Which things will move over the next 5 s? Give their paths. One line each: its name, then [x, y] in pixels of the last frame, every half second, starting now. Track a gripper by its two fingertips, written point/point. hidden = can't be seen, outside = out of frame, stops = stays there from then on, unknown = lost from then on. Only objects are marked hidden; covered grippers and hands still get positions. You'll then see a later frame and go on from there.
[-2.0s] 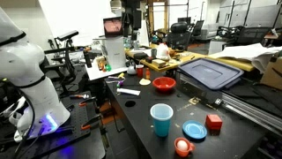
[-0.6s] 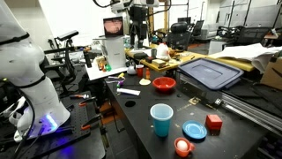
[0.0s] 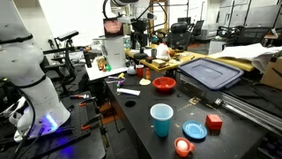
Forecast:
gripper: [142, 53]/[134, 49] [142, 54]/[134, 51] [146, 57]/[137, 54] [150, 60]/[141, 57] [151, 62]/[142, 60] [154, 65]/[145, 63] [153, 66]/[145, 64] [151, 69]/[142, 66] [150, 71]/[143, 69] [148, 71]/[146, 70] [149, 71]/[147, 70]

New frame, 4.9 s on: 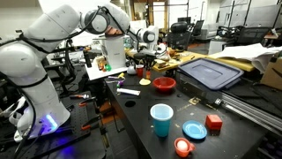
small orange soda bottle: [148, 74] [152, 70] [161, 65] [169, 73] [178, 80] [184, 87] [182, 94] [183, 101] [186, 105] [190, 105] [190, 108]
gripper: [149, 71]/[147, 70] [153, 67]/[151, 67] [162, 61]/[159, 60] [172, 66]/[170, 65] [184, 72]/[182, 71] [184, 81]/[182, 80] [182, 88]/[180, 87] [182, 96]/[182, 94] [185, 100]/[185, 98] [189, 100]/[190, 97] [190, 102]/[190, 99]

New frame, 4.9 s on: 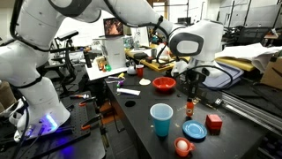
gripper: [190, 101]/[190, 99] [190, 102]/[190, 96] [190, 92]/[189, 83] [185, 77]/[180, 70] [177, 70]/[170, 65] [172, 68]/[163, 64] [166, 67]/[157, 63] [160, 65]/[150, 62] [153, 63]/[143, 60] [147, 61]/[138, 59] [144, 61]/[136, 59]

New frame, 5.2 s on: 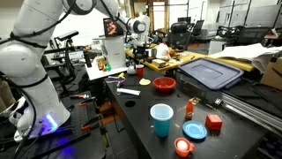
gripper: [144, 62]/[136, 60] [145, 65]/[138, 62] [149, 68]/[144, 65] [149, 66]/[144, 63] [147, 67]/[143, 64] [147, 69]/[143, 66] [146, 69]/[142, 66] [147, 67]/[143, 64] [146, 67]/[142, 64] [143, 68]/[139, 65] [142, 71]/[137, 68]

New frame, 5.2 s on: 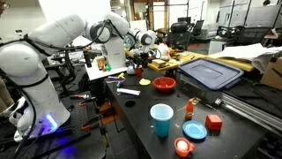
red plastic party cup: [138, 71] [138, 71] [139, 71] [140, 72] [140, 70] [142, 70] [145, 69] [148, 69] [151, 69] [154, 73] [155, 80]
gripper: [142, 72]/[137, 68] [142, 71]/[138, 67] [142, 72]/[139, 69] [141, 71]/[141, 70] [142, 69]/[141, 69] [142, 67]/[142, 67] [143, 68]/[143, 68] [149, 67]/[148, 67] [152, 65]/[152, 65] [154, 70]/[154, 69] [156, 78]/[156, 77]

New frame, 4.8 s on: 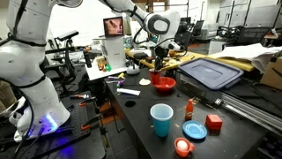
red plastic party cup: [155, 77] [157, 85] [160, 91] [162, 94] stops
gripper: [155, 74]/[155, 74] [157, 82]/[157, 82] [160, 90]/[160, 89] [161, 93]/[161, 93] [161, 93]/[162, 92] [163, 91]/[163, 86] [164, 82]/[163, 78] [160, 73]/[157, 69] [153, 73]/[147, 69] [152, 79]/[145, 75] [156, 83]/[149, 78]

